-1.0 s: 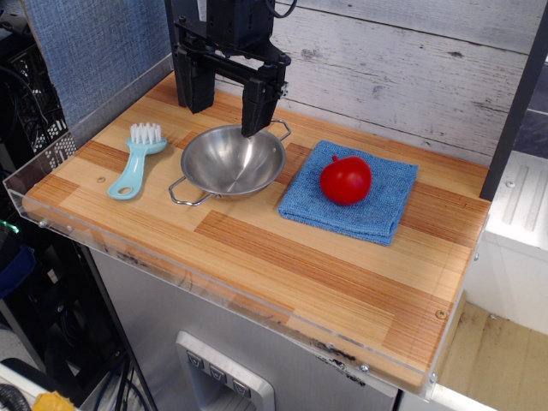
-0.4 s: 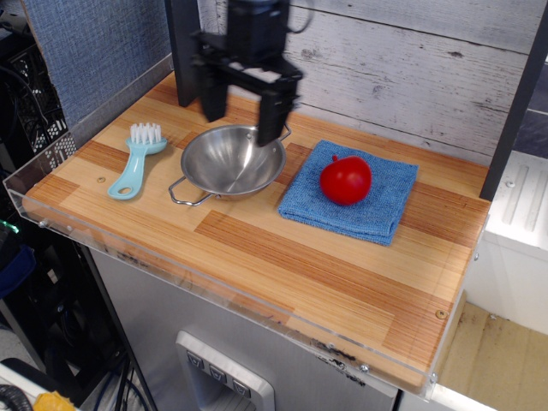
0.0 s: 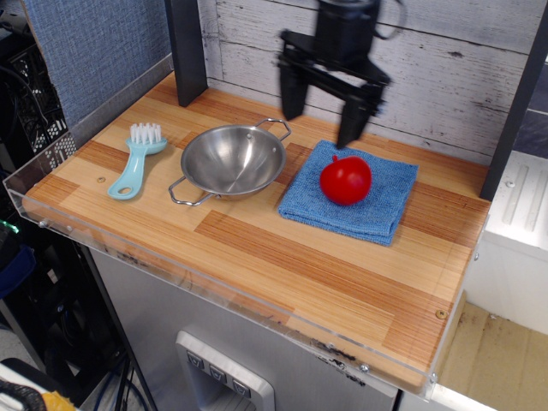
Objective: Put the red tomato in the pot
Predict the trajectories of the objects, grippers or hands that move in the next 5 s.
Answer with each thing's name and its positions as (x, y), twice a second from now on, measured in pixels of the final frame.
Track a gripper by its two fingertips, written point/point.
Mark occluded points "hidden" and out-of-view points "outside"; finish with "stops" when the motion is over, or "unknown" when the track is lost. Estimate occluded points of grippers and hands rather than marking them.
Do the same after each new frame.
red tomato: (346, 181) (346, 181) (339, 178) (331, 171) (295, 140) (239, 150) (218, 157) (227, 160) (225, 169) (214, 161) (210, 162)
steel two-handled pot: (233, 161) (233, 161) (233, 161) (233, 161) (233, 161) (227, 160) (218, 158) stops
black robot gripper: (292, 118)/(343, 146) (325, 152)/(373, 181) (319, 169)/(366, 200) (313, 163)/(356, 193) (280, 133)/(324, 159) (219, 145)/(264, 170) (188, 155)/(234, 178) (201, 128)/(247, 153) (207, 91)/(255, 117) (210, 100)/(260, 124) (212, 104)/(263, 124)

